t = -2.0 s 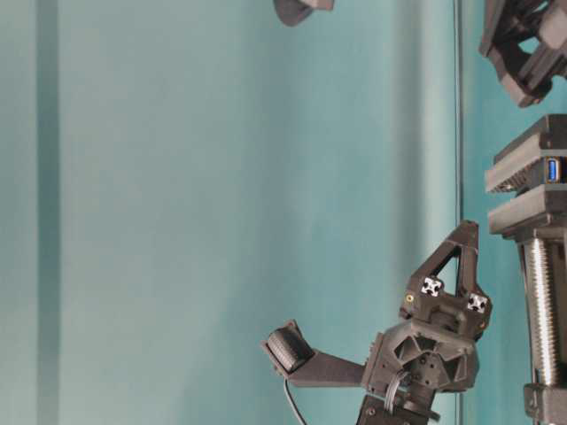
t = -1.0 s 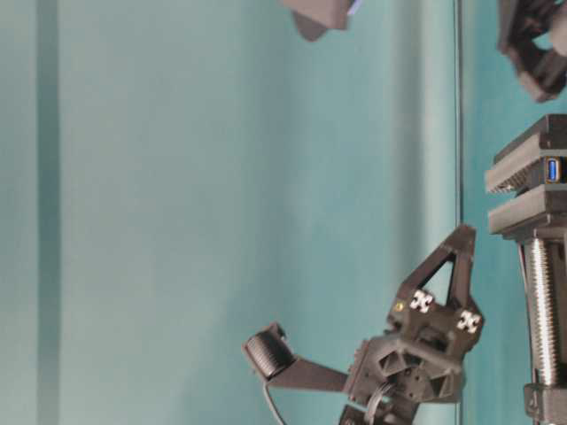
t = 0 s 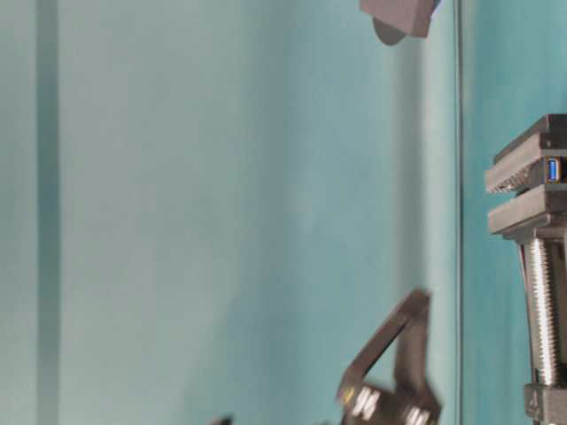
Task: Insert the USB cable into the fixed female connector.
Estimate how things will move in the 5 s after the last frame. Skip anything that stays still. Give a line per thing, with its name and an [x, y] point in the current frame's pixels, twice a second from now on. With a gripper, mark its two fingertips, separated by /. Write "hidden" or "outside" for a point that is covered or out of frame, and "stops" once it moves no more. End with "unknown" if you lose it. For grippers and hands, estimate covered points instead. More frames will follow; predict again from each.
left gripper: [424, 293]/[419, 290] [372, 372]/[366, 369] outside outside outside outside outside outside outside outside outside

